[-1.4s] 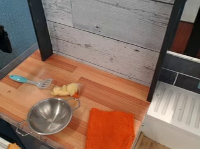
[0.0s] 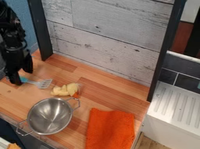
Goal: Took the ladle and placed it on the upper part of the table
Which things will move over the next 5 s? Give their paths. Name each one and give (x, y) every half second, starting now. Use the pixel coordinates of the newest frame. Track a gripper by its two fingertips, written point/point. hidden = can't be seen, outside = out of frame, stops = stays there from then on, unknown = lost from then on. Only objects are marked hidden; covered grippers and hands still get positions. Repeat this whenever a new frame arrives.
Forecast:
spatula with teal handle: (31, 82) (31, 83) (31, 81) (34, 79) (36, 80) (39, 83) (48, 84) (69, 81) (85, 79) (84, 77) (83, 75)
yellow plush toy: (67, 91) (67, 91) (67, 91) (67, 91) (67, 91) (67, 91) (75, 90) (95, 88) (111, 88) (117, 90) (124, 92)
black robot gripper: (19, 84)/(30, 72) (20, 86)/(27, 78) (22, 84)/(26, 79) (23, 81)/(28, 76) (24, 80)/(29, 75) (27, 83)/(31, 78) (37, 84)/(41, 79) (58, 81)/(62, 76) (73, 77)/(77, 73) (72, 75)/(76, 71) (71, 73)/(75, 68)

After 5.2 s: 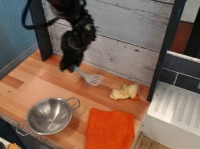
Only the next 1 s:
spatula with teal handle: (83, 74) (78, 82) (78, 82)
black robot gripper: (71, 72)/(75, 67) (67, 81)/(72, 76) (63, 83)/(74, 74)

